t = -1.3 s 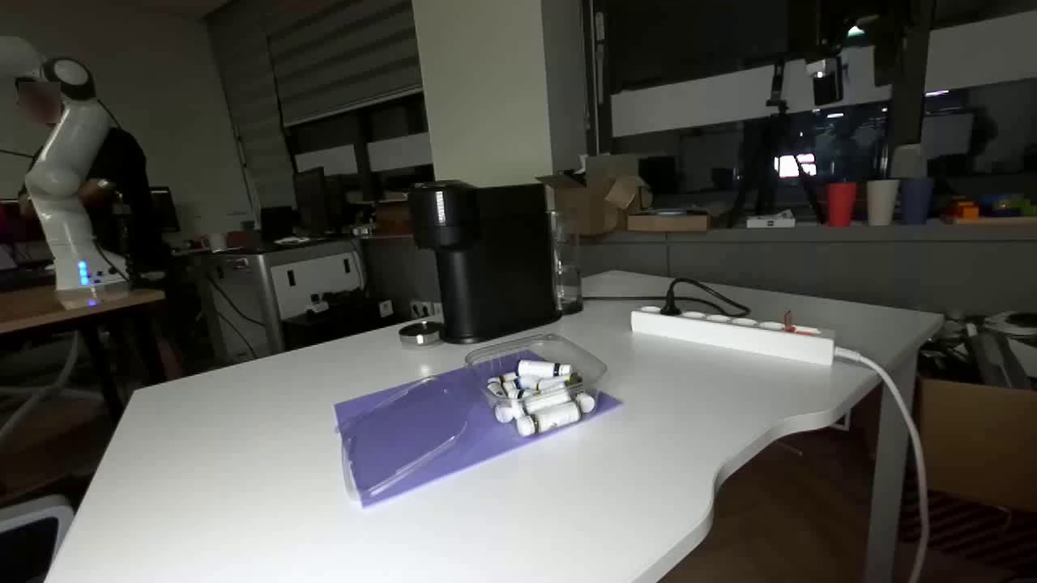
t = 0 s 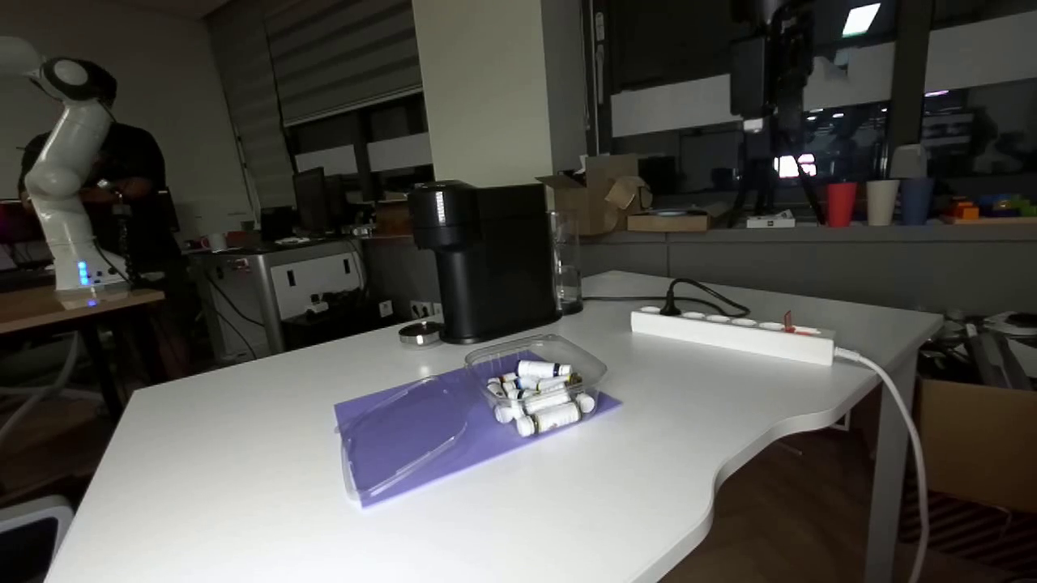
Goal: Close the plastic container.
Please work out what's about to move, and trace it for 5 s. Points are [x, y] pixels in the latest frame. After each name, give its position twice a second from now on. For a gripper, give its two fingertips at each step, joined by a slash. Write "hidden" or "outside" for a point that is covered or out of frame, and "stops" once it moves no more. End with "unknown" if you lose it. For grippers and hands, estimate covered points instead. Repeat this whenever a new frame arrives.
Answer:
black robot gripper: [747, 118]/[742, 123] [709, 245]/[695, 233] [674, 337]/[657, 316] [656, 332]/[646, 322] [643, 339]/[633, 329] [592, 364]/[581, 354] [537, 422]/[522, 407] [491, 473]/[476, 454] [475, 492]/[458, 472] [464, 499]/[446, 476] [454, 504]/[435, 478]

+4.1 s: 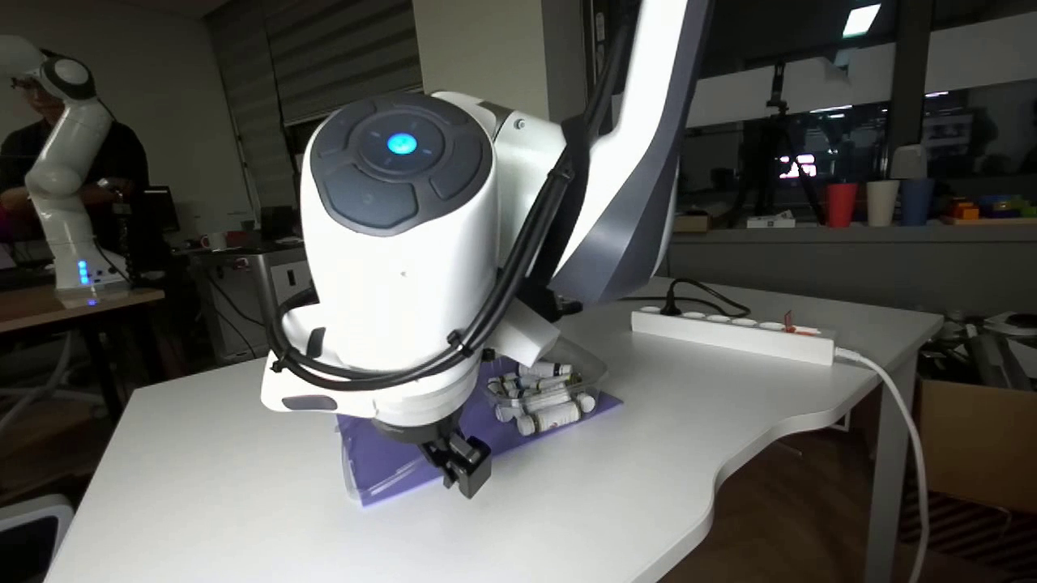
clear plastic container lid: [403, 434] [403, 434] [403, 434] hidden hidden hidden hidden hidden hidden [502, 327] [518, 344]
black robot gripper: [473, 494]/[455, 475] [463, 499]/[444, 476] [452, 505]/[433, 478] [440, 503]/[422, 475] [416, 498]/[404, 468] [392, 492]/[385, 468] [381, 478]/[378, 469] [391, 429]/[388, 423] [418, 354]/[414, 347] [488, 298]/[482, 292] [578, 262]/[569, 257]

